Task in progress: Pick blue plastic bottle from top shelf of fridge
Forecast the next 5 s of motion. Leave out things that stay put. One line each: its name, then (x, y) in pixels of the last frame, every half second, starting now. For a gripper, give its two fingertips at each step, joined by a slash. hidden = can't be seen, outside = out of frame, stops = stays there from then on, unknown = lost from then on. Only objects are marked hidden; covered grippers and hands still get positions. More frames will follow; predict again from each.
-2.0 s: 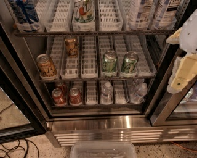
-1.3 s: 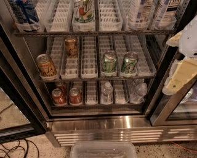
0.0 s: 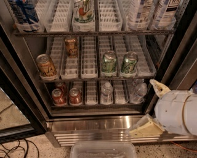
robot gripper: (126, 133)/(151, 81) (125, 118)/(158, 72) (130, 85)/(177, 48) (155, 61)/(196, 34) (157, 62)/(196, 37) (151, 62)/(196, 38) (136, 59)/(196, 37) (134, 45)/(195, 28) (136, 33)/(190, 23) (129, 37)/(177, 26) (127, 36)/(173, 25)

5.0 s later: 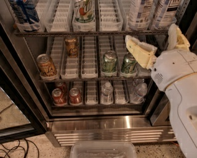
plastic tea bottle with blue label: (167, 7) (167, 7) (167, 7) (167, 7) (167, 7) (167, 7) (168, 6) (169, 5) (171, 4) (172, 3) (175, 1)
robot gripper: (127, 36)/(173, 25) (131, 30)/(173, 21) (138, 21)/(172, 14) (149, 11)/(178, 6) (155, 3)/(184, 0) (155, 2)/(184, 0) (155, 0)/(183, 0) (157, 0)/(182, 0) (157, 0)/(183, 0) (158, 0)/(184, 0) (159, 0)/(187, 0)

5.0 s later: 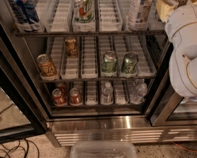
plastic tea bottle with blue label: (175, 1) (180, 0) (187, 0) (195, 26) (193, 62) (195, 67) (190, 64) (179, 59) (178, 57) (178, 58) (179, 61)
robot gripper: (159, 0)/(187, 0) (165, 0)/(191, 0) (174, 0)/(196, 0) (185, 14)/(196, 12) (182, 52)/(196, 43) (185, 56)/(196, 48) (178, 56)/(196, 47) (163, 58)/(184, 48) (158, 64)/(179, 52) (157, 73)/(177, 56) (159, 79)/(177, 60)

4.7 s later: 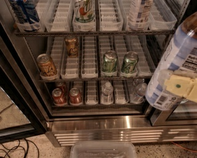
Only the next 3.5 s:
plastic tea bottle with blue label: (180, 60) (178, 62) (172, 58) (160, 54) (143, 51) (128, 55) (112, 58) (102, 60)
robot gripper: (160, 78)/(178, 59) (158, 80)/(177, 61) (149, 82)/(168, 60) (133, 85)/(153, 59) (113, 90)/(136, 59) (102, 89)/(123, 59) (91, 88)/(110, 59) (84, 87)/(101, 59)

